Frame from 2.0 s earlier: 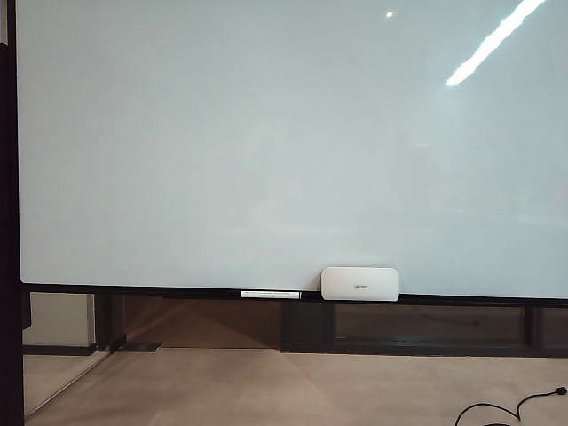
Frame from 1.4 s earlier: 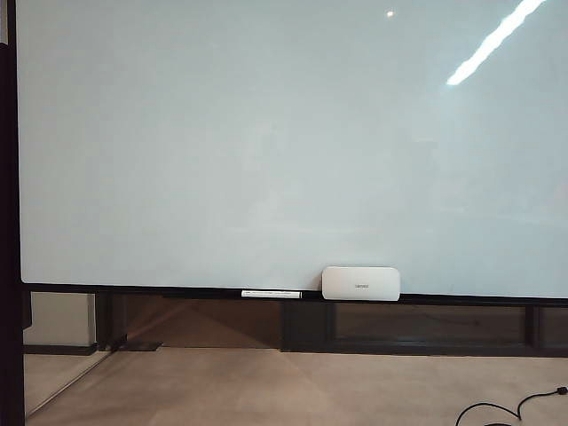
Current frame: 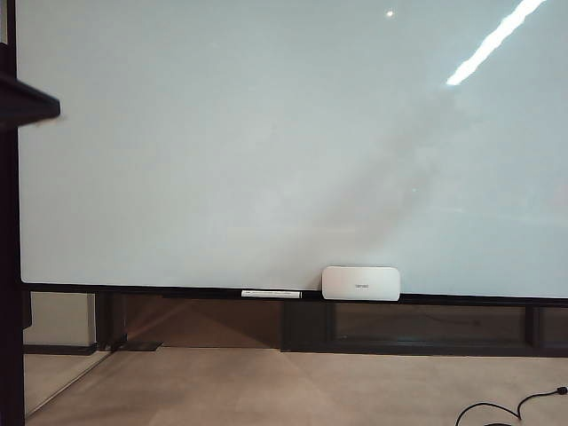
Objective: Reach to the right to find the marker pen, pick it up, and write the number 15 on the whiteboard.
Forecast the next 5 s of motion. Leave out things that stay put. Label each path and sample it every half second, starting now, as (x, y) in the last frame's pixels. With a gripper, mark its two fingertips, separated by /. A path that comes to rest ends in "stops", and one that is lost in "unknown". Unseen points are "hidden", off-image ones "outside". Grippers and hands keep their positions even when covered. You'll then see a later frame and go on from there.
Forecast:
robot's left gripper: (52, 107)/(52, 107) (29, 123)/(29, 123) (61, 141)/(61, 141) (119, 146)/(119, 146) (114, 175)/(114, 175) (114, 180)/(114, 180) (110, 188)/(110, 188) (106, 193)/(106, 193) (104, 201)/(104, 201) stops

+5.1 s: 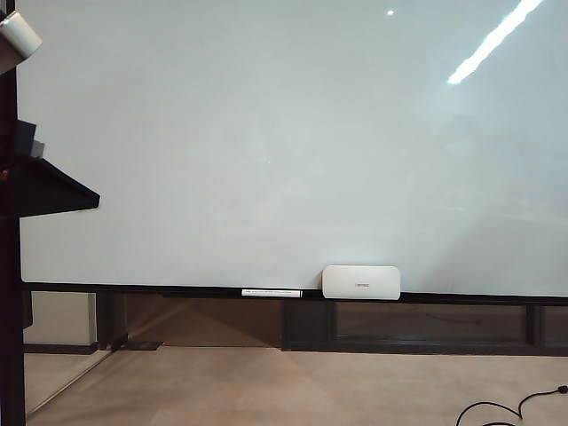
robot's left gripper: (101, 201)/(101, 201) (104, 201)/(104, 201) (104, 201)/(104, 201) (103, 201)/(103, 201) (100, 201)/(100, 201) (100, 201)/(100, 201) (98, 201)/(98, 201) (98, 201)/(98, 201) (102, 201)/(102, 201) (116, 198)/(116, 198) (140, 137)/(140, 137)

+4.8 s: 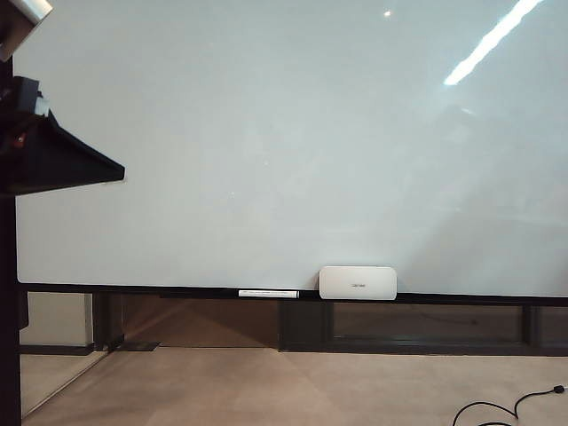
robot's left gripper: (126, 173)/(126, 173) (164, 97)/(164, 97) (99, 6)/(99, 6) outside outside outside outside outside outside outside outside

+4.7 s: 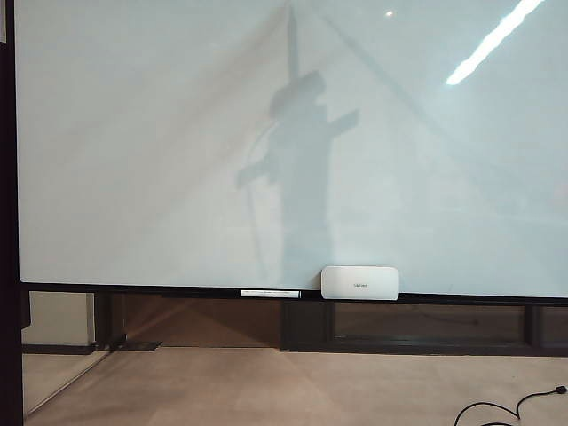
white marker pen: hidden hidden hidden hidden hidden (321, 14) (323, 43) (325, 68) (328, 69) (329, 46) hidden
robot's right gripper: outside outside outside outside (325, 1)/(332, 2) (326, 15)/(333, 16) (327, 72)/(334, 72) (329, 90)/(336, 91) (329, 95)/(335, 96) (328, 42)/(335, 42) (334, 5)/(341, 6)

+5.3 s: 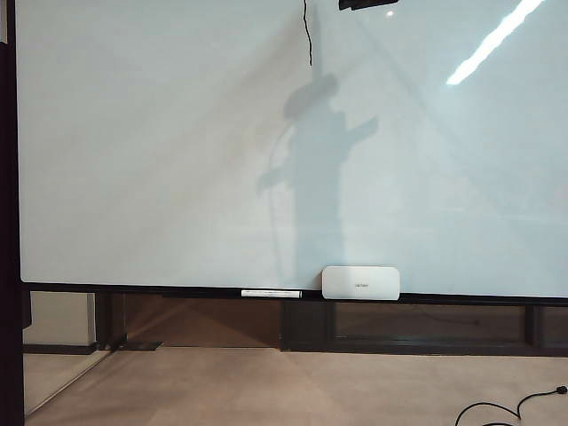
white marker pen: hidden (341, 3) (350, 6) (357, 5) (359, 4) (362, 4) (362, 6) (362, 13) (360, 15) (353, 22) (349, 27)
robot's right gripper: (340, 9)/(347, 9) (343, 20)/(350, 20) (352, 22)/(359, 22) (360, 23)/(367, 23) (365, 23)/(372, 23) (368, 24)/(375, 23) (368, 26)/(375, 26) (370, 33)/(377, 32) (365, 35)/(372, 34) (353, 45)/(360, 45) (349, 44)/(356, 44)

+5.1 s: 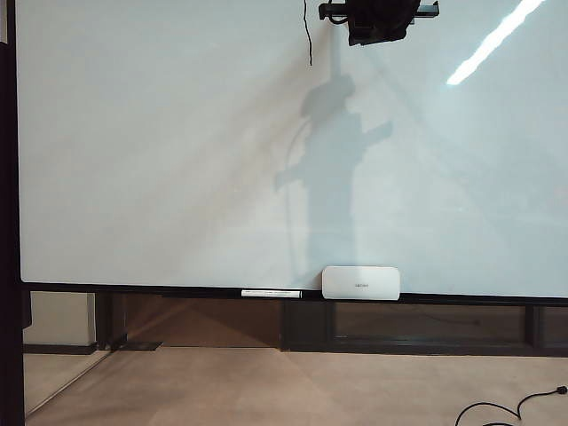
white marker pen: (349, 28) (349, 43) (354, 53) (365, 54) (372, 59) (379, 72) (383, 81) (365, 82) (359, 84) hidden hidden
robot's right gripper: (349, 45)/(356, 45) (351, 62)/(358, 62) (354, 70)/(361, 70) (370, 73)/(377, 72) (379, 76)/(386, 75) (382, 91)/(390, 90) (389, 104)/(396, 103) (362, 103)/(369, 103) (364, 93)/(371, 94) outside outside

